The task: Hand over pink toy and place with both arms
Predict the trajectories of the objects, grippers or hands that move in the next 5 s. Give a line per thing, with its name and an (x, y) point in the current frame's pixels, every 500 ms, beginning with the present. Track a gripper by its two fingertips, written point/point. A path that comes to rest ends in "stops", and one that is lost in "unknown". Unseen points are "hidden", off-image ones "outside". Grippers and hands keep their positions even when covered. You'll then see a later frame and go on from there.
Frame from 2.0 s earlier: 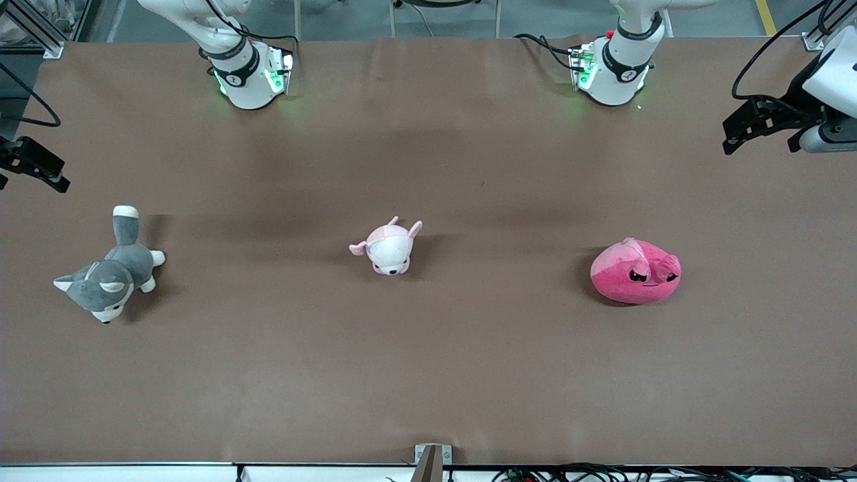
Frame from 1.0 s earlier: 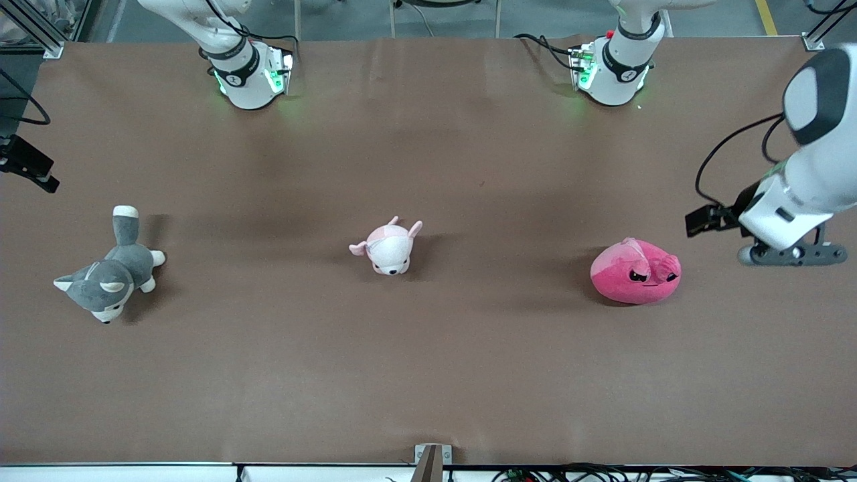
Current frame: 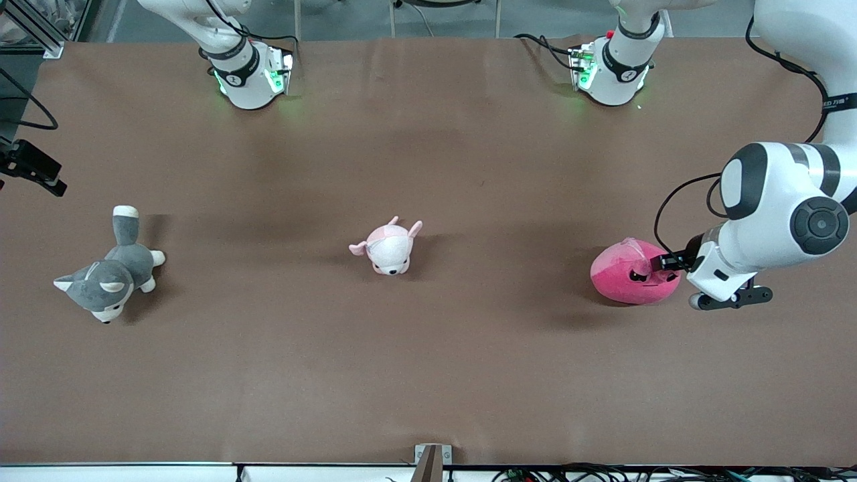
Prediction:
bright pink round plush toy: (635, 272) (613, 267) (591, 263) (566, 257) (500, 234) (434, 210) (374, 190) (358, 189) (345, 188) (349, 186) (343, 191)
robot's left gripper: (656, 268)/(686, 263) (656, 271)/(671, 269) (654, 267)/(658, 267) (587, 243)/(591, 243) (489, 181)/(493, 181) (422, 169)/(426, 168) (376, 164)/(380, 164) (354, 164)/(358, 163) (351, 161)/(354, 160) stops
robot's right gripper: (2, 188)/(61, 192) (26, 199)/(82, 201) (40, 198)/(96, 199) (92, 195)/(139, 189) (175, 195)/(205, 189) (235, 181)/(257, 176) (268, 170)/(290, 163) (294, 168)/(318, 160) (301, 174)/(324, 166) (312, 175)/(327, 170) (318, 173)/(322, 172)

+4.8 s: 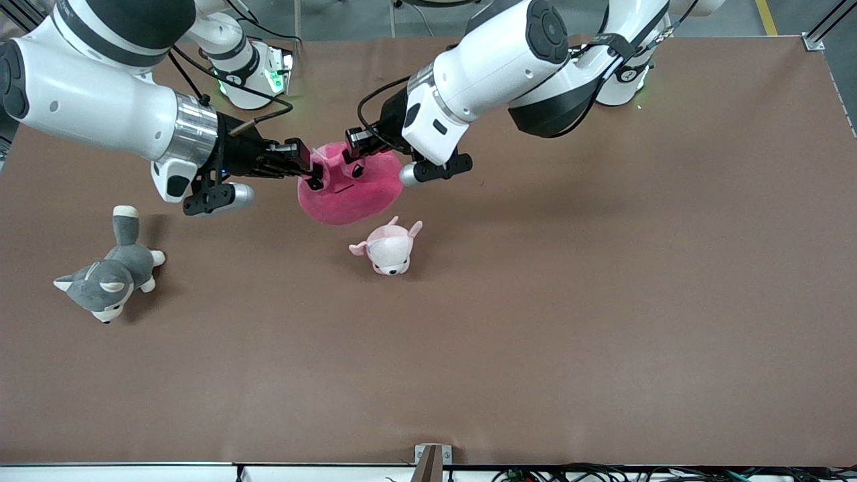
bright pink round plush toy: (349, 185) (332, 201) (322, 213) (273, 240) (237, 261) (246, 264) (246, 268) (244, 270) (234, 274) stops
robot's left gripper: (346, 159)/(350, 158) (339, 162)/(361, 159) (436, 216)/(477, 201) (548, 246)/(590, 222) (624, 225)/(678, 210) (708, 190)/(768, 184) (724, 155)/(781, 154) (706, 150)/(764, 152) (706, 152)/(764, 153) (711, 153)/(769, 154) (717, 154)/(774, 155)
robot's right gripper: (318, 173)/(322, 172) (318, 173)/(322, 172) (293, 198)/(297, 198) (223, 237)/(226, 238) (210, 252)/(212, 252) (219, 258)/(221, 258) (219, 264)/(221, 265) (212, 265)/(218, 267) (144, 261)/(168, 266) (47, 241)/(90, 243) outside/(52, 228)

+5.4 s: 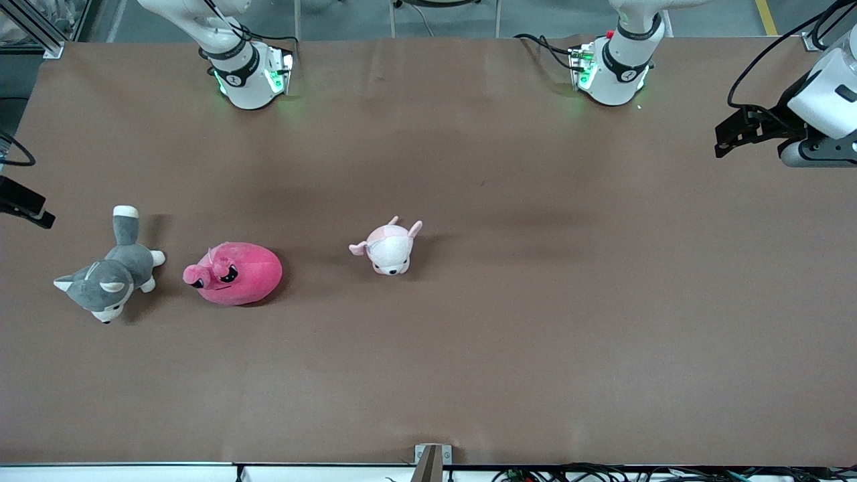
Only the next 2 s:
robot's right gripper: outside/(49, 223) outside/(47, 202) (14, 178)/(69, 180) stops

